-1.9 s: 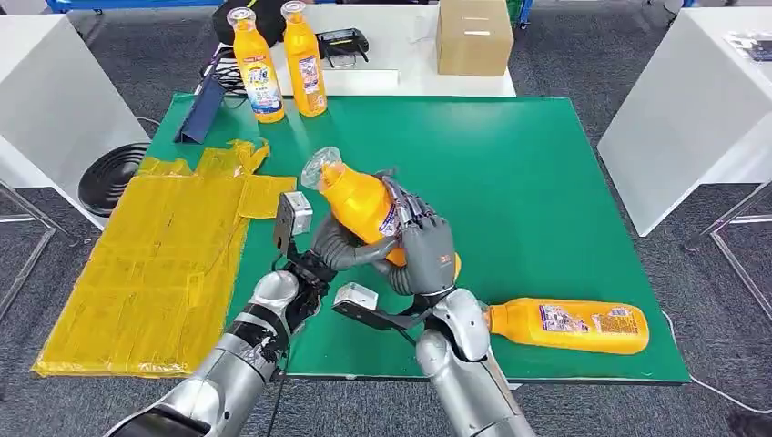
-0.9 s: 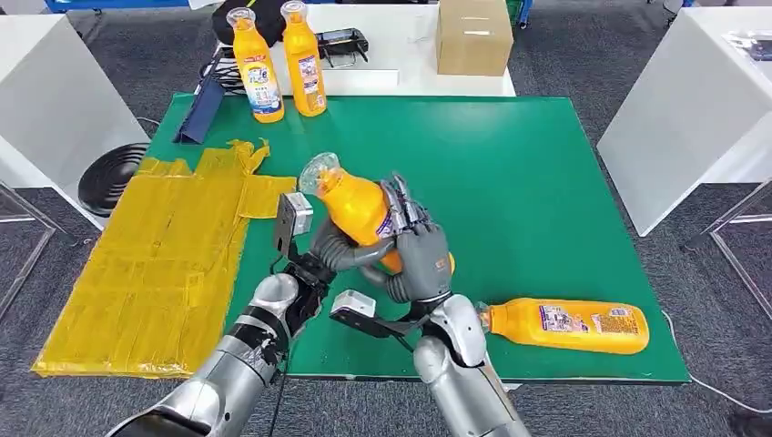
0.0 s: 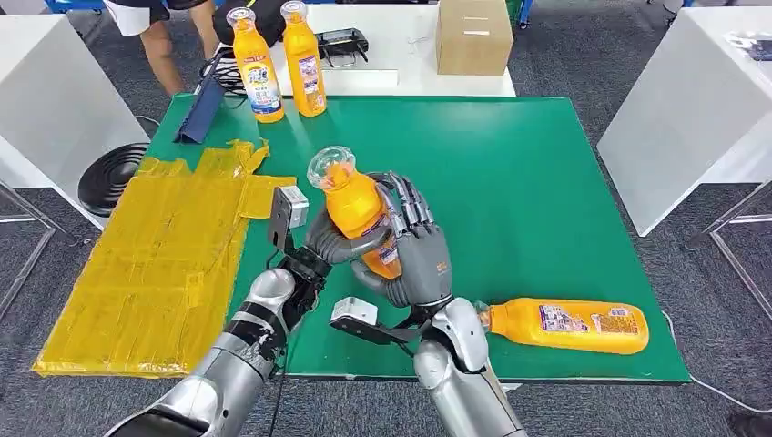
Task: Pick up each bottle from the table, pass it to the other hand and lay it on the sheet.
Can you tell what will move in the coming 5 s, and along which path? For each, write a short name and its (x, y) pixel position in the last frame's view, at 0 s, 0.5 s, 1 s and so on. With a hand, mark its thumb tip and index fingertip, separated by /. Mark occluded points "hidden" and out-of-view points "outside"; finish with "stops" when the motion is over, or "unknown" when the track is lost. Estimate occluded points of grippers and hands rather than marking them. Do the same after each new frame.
orange detergent bottle: (363, 220) (353, 216) (318, 213) (291, 218) (274, 236) (263, 246) (260, 244) (261, 237) stops
left robot hand: (390, 229)/(384, 176) (377, 225)/(366, 173) (345, 225)/(333, 173) (321, 233)/(310, 184) (308, 254)/(305, 213) (298, 265)/(291, 225) (292, 260)/(263, 213) (285, 253)/(255, 198) (291, 244)/(262, 188) (292, 245)/(263, 188) (285, 233)/(247, 180)
right robot hand: (353, 264)/(376, 183) (354, 264)/(377, 185) (348, 266)/(373, 186) (340, 270)/(364, 189) (329, 276)/(347, 194) (322, 279)/(335, 197) (321, 278)/(333, 197) (324, 280)/(334, 200) (338, 282)/(344, 205) (347, 282)/(356, 206) (387, 315)/(384, 240)
human hand on the left: outside outside outside outside outside outside outside outside (111, 60)/(109, 72) outside (130, 43)/(128, 54)

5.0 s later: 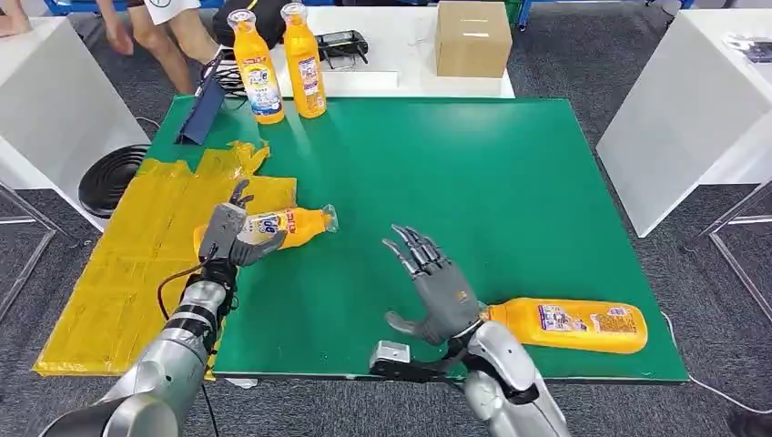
orange detergent bottle: (261, 232) (261, 232) (261, 232) (261, 232) (276, 174) (291, 116) (298, 94) stops
orange detergent bottle: (562, 325) (562, 325) (564, 325) (564, 324) (564, 319) (564, 315) (571, 300) (581, 287) (563, 278) (524, 256) (483, 227)
left robot hand: (285, 233)/(247, 180) (274, 227)/(230, 179) (277, 231)/(236, 181) (287, 228)/(246, 177) (288, 229)/(247, 179) (288, 230)/(248, 180) (290, 229)/(251, 180) (292, 230)/(254, 181) (294, 231)/(256, 183) (320, 239)/(289, 182) (364, 250)/(343, 179)
right robot hand: (387, 315)/(384, 240) (463, 328)/(452, 255) (492, 340)/(481, 268) (525, 379)/(504, 305) (522, 362)/(514, 289) (520, 346)/(524, 273) (532, 322)/(544, 256) (548, 306)/(560, 254) (534, 297)/(542, 251) (498, 276)/(507, 227) (460, 248)/(474, 195)
human hand on the right: (29, 28)/(2, 34) outside (31, 43)/(27, 53) (164, 126)/(169, 151) (216, 119)/(231, 137) (269, 111)/(294, 124) (190, 132)/(200, 144) (134, 162)/(130, 176) (138, 176)/(133, 189) stops

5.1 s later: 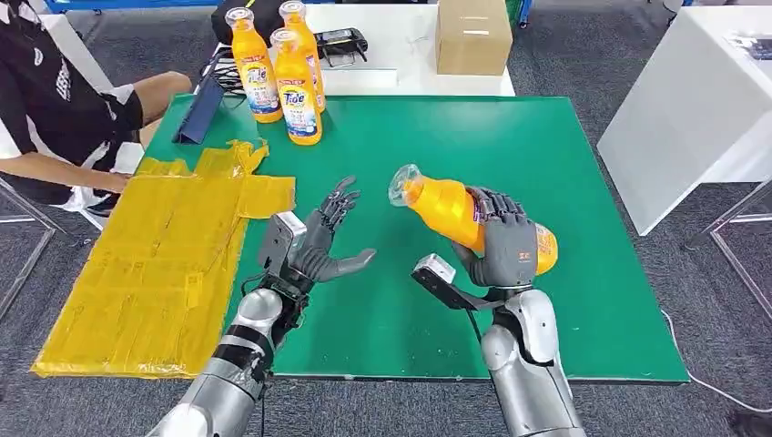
orange detergent bottle: (475, 221) (461, 221) (376, 247) (373, 247) (379, 246) (384, 245) (388, 245) (388, 245) (386, 246) (383, 244) (379, 240)
left robot hand: (373, 252)/(353, 179) (392, 255)/(373, 173) (393, 251)/(373, 162) (390, 251)/(368, 165) (398, 257)/(377, 169) (406, 263)/(385, 172) (411, 267)/(391, 175) (412, 271)/(394, 191) (409, 271)/(396, 211) (407, 269)/(396, 210) (405, 265)/(394, 206)
right robot hand: (452, 243)/(467, 188) (442, 245)/(457, 191) (368, 278)/(390, 223) (365, 278)/(386, 225) (372, 281)/(393, 223) (379, 284)/(401, 221) (385, 286)/(407, 220) (386, 287)/(407, 218) (383, 288)/(404, 219) (380, 288)/(403, 218) (375, 289)/(405, 217)
human hand on the right: (133, 176)/(129, 188) (163, 116)/(158, 130) (157, 132)/(152, 142) stops
human hand on the left: outside (168, 72)/(181, 65) (153, 121)/(159, 126) (153, 117)/(160, 122) (140, 122)/(146, 128) (128, 126)/(133, 133) (125, 126)/(130, 133) (125, 126)/(130, 133) (128, 127)/(133, 134) (137, 126)/(143, 131) (136, 125)/(145, 129)

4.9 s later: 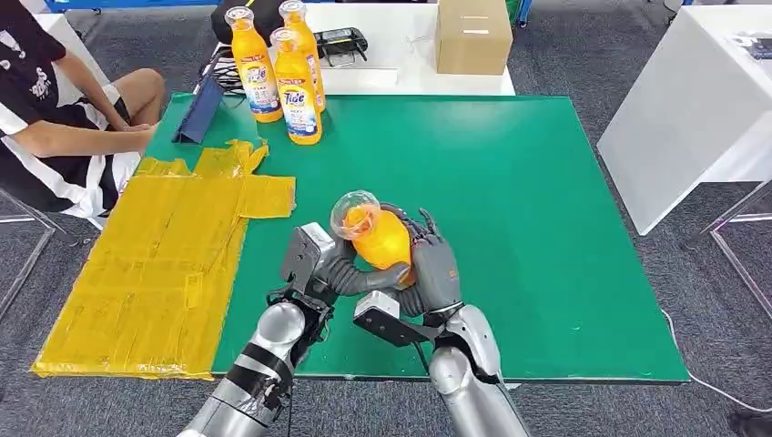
orange detergent bottle: (380, 240) (373, 237) (366, 233) (331, 211) (248, 188) (197, 202) (227, 245) (224, 249) (227, 243) (230, 237) (224, 158)
left robot hand: (407, 267)/(396, 206) (398, 259)/(386, 202) (389, 252)/(377, 198) (358, 225)/(319, 181) (275, 194)/(223, 161) (232, 216)/(215, 163) (261, 261)/(262, 218) (258, 266)/(262, 221) (278, 246)/(256, 196) (298, 227)/(250, 172) (306, 250)/(257, 193)
right robot hand: (376, 290)/(407, 218) (370, 286)/(398, 210) (363, 282)/(389, 202) (362, 273)/(399, 191) (396, 278)/(498, 205) (396, 289)/(515, 217) (388, 282)/(492, 205) (380, 276)/(468, 193) (385, 286)/(462, 196) (390, 295)/(456, 199) (407, 296)/(466, 216)
human hand on the right: (158, 127)/(152, 140) (161, 122)/(155, 136) (163, 117)/(157, 131) (163, 117)/(157, 130) (159, 122)/(154, 134) (157, 124)/(151, 138) (158, 124)/(152, 138) (158, 126)/(152, 139) (160, 146)/(161, 149) (162, 166)/(170, 159) (197, 143)/(221, 147)
human hand on the left: (137, 126)/(146, 129) (132, 124)/(139, 129) (126, 122)/(132, 129) (124, 121)/(129, 129) (121, 125)/(127, 133) (122, 128)/(128, 135) (122, 127)/(128, 135) (124, 128)/(130, 135) (130, 128)/(136, 136) (136, 128)/(142, 137) (138, 127)/(146, 135)

